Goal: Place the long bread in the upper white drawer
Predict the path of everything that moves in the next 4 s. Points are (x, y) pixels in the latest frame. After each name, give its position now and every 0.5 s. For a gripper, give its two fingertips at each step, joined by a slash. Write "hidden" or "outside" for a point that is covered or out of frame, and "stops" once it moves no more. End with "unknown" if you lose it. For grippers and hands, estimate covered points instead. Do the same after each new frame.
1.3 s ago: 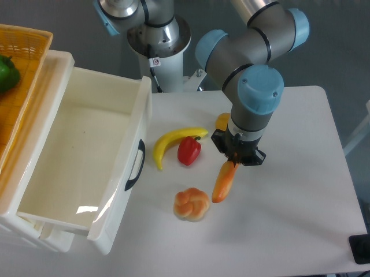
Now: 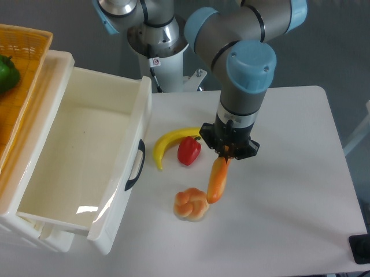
long orange bread: (219, 176) (202, 159) (178, 138) (148, 128) (111, 130) (95, 137) (100, 155) (109, 172) (109, 172)
gripper: (223, 158)/(223, 158) (204, 144)/(204, 144) (179, 121)/(179, 121) (152, 113)/(152, 113) (106, 118)/(106, 118) (100, 125)/(100, 125) (108, 136)/(85, 126) (114, 139)/(76, 123) (118, 143)/(79, 125)

